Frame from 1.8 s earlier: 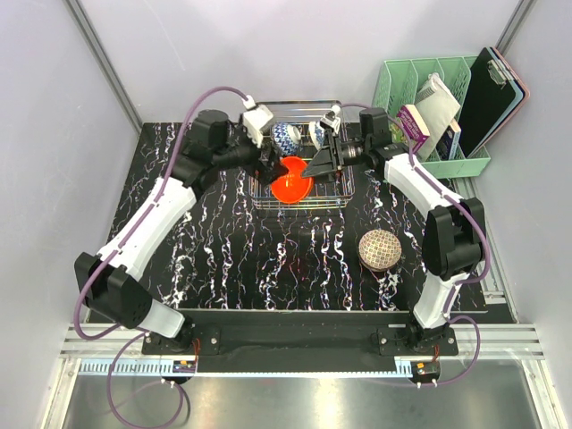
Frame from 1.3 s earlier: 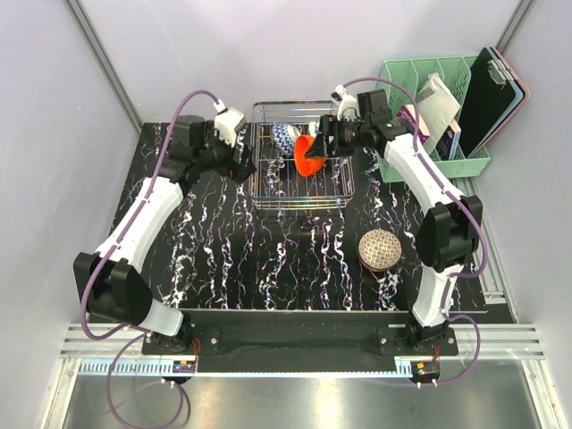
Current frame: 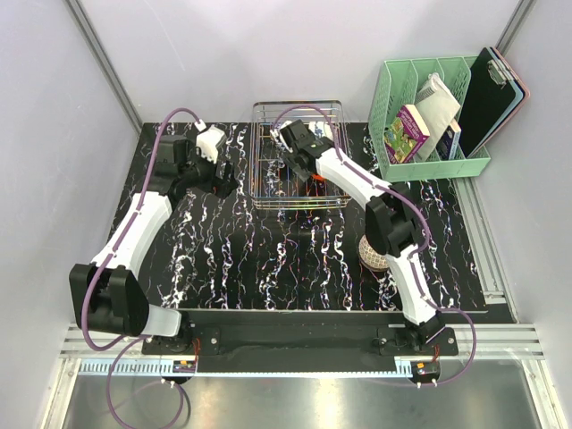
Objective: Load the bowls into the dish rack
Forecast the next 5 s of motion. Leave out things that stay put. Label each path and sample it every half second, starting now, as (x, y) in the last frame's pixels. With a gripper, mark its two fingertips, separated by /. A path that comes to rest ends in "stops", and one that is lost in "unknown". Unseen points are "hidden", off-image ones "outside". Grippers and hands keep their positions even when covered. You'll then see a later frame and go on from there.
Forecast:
orange bowl: (320, 167) (314, 169) hidden (314, 162) (319, 161) (325, 164) hidden hidden (313, 177) (310, 177) (300, 178)
robot's right gripper: (310, 171)/(324, 157) (298, 175)/(311, 160) (297, 175)/(310, 160) (302, 171)/(313, 155) (310, 172)/(320, 155) (319, 175)/(329, 159) (317, 179)/(327, 162) (305, 190)/(320, 168) (303, 178)/(320, 160) (335, 155)/(335, 155) (324, 167)/(324, 167)

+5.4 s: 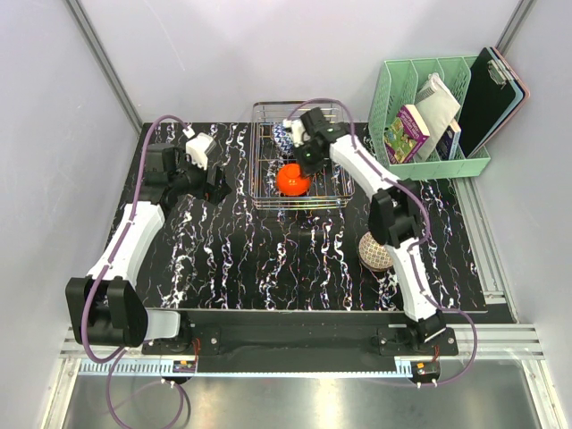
orange bowl: (293, 180) (276, 178) stops
brown lattice-patterned bowl: (380, 249) (380, 249) (380, 249) (380, 249) (380, 249) (380, 249) (381, 241) (375, 223) (340, 230) (293, 231) (272, 249)
robot's left gripper: (206, 176)/(230, 189) (205, 181)/(230, 194) (209, 187)/(231, 205) (206, 196)/(226, 219) (207, 204)/(226, 228) (208, 207)/(227, 230) (209, 210)/(227, 233) (211, 211)/(229, 234) (213, 211)/(231, 234) (214, 207)/(233, 227) (216, 206)/(235, 225)
robot's right gripper: (303, 177)/(303, 177) (286, 182)/(286, 182) (306, 186)/(326, 167) (381, 239)/(406, 225) (397, 245)/(413, 237) (398, 243)/(400, 242) (399, 233)/(399, 233) (394, 212)/(394, 212) (355, 217)/(355, 217) (307, 214)/(307, 214) (282, 233)/(282, 233)

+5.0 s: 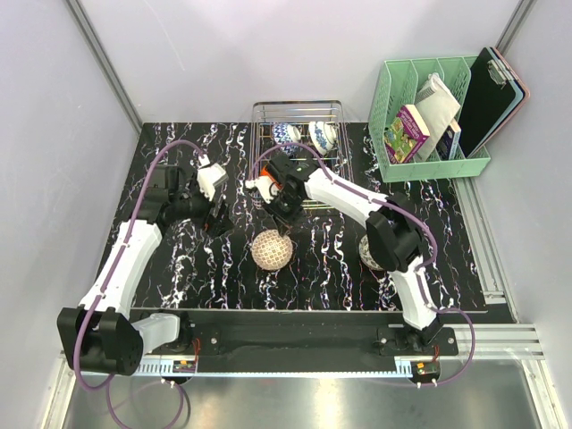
brown lattice-patterned bowl: (272, 249) (270, 244) (270, 244) (269, 246) (268, 248) (265, 249) (265, 219) (266, 215) (268, 212) (267, 208) (266, 207)
robot's left gripper: (216, 206)/(235, 225) (220, 215)/(238, 234) (238, 227)/(255, 245) (245, 230)/(258, 243) (262, 238)/(262, 238) (261, 236)/(261, 236) (263, 203)/(263, 203) (265, 200)/(265, 200) (266, 194)/(266, 194) (265, 193)/(265, 193) (262, 190)/(262, 190)
robot's right gripper: (283, 234)/(283, 234) (272, 232)/(280, 222) (286, 220)/(296, 206) (313, 199)/(325, 186) (318, 195)/(332, 181) (307, 202)/(320, 190) (293, 208)/(299, 205) (286, 204)/(289, 207) (278, 212)/(281, 215) (278, 210)/(280, 214) (275, 205)/(276, 208)

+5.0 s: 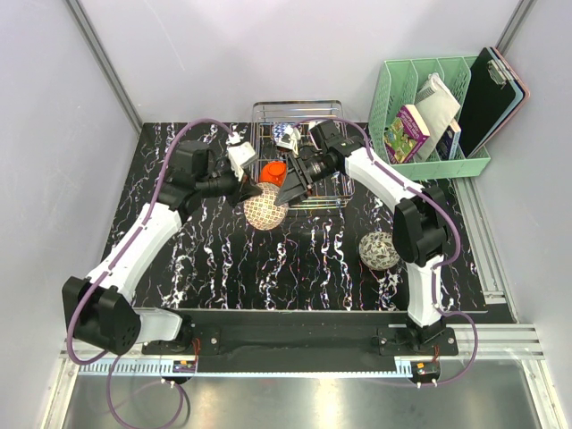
brown lattice-patterned bowl: (265, 206) (265, 207) (288, 191) (306, 169) (329, 159) (333, 164) (330, 167) (324, 169) (321, 174) (319, 176) (317, 178)
robot's left gripper: (262, 190)/(262, 190) (251, 171)/(268, 195) (213, 161)/(236, 180) (206, 171)/(229, 187) (207, 179)/(230, 195) (208, 181)/(230, 198) (203, 180)/(226, 196) (200, 182)/(223, 197) stops
robot's right gripper: (275, 205)/(276, 208) (274, 206)/(277, 209) (287, 191)/(301, 187) (301, 172)/(318, 164) (323, 165)/(341, 152) (325, 171)/(340, 156) (321, 176)/(333, 158) (317, 179)/(327, 161) (316, 187)/(329, 165) (314, 189)/(327, 167) (306, 192)/(319, 169)

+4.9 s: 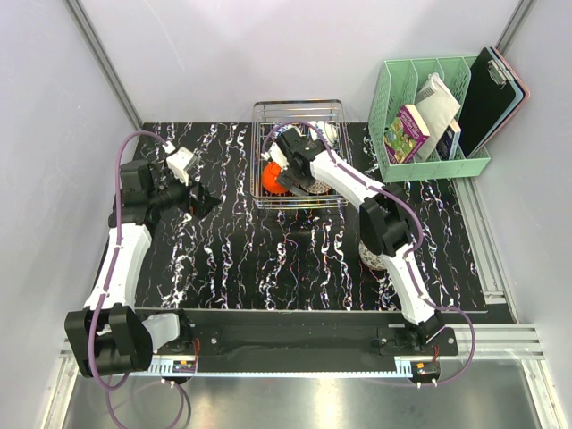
brown lattice-patterned bowl: (317, 178) (317, 178) (317, 178) (321, 173) (324, 171) stops
robot's left gripper: (198, 184)/(220, 199) (198, 184)/(220, 200) (198, 184)/(220, 200) (197, 186)/(219, 202) (197, 188)/(219, 204) (196, 188)/(218, 204) (196, 188)/(218, 204) (196, 188)/(218, 204) (195, 190)/(217, 207) (217, 193)/(235, 218) (307, 204)/(317, 230)
robot's right gripper: (306, 192)/(319, 170) (301, 185)/(309, 174) (300, 186)/(301, 185) (313, 181)/(313, 181) (317, 179)/(317, 179) (301, 182)/(301, 182) (278, 180)/(278, 180) (275, 178)/(275, 178) (281, 190)/(297, 168) (377, 209)/(401, 192) (405, 226)/(435, 215)

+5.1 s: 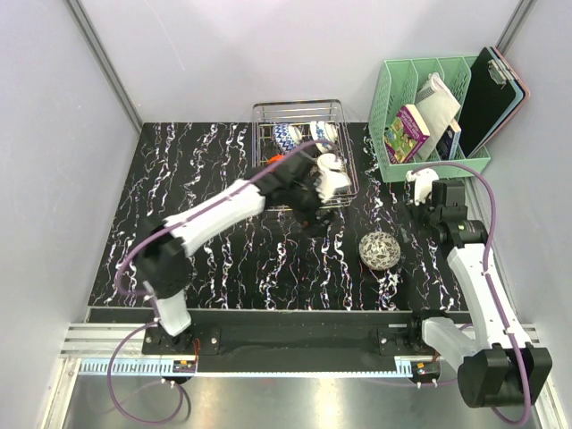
gray leaf-patterned bowl: (380, 251) (380, 251) (380, 251) (370, 252) (347, 240) (309, 200) (314, 193) stops
robot's left gripper: (315, 210)/(326, 235) (345, 227)/(360, 248) (351, 228)/(366, 247) (365, 241)/(365, 241) (333, 211)/(333, 211) (307, 185)/(307, 185) (311, 177)/(311, 177) stops
robot's right gripper: (407, 227)/(438, 217) (425, 222)/(459, 220) (427, 219)/(462, 219) (425, 218)/(459, 218) (402, 208)/(432, 203) (368, 174)/(375, 178) (338, 183)/(340, 187) (322, 189)/(326, 195) (319, 190)/(322, 195) stops

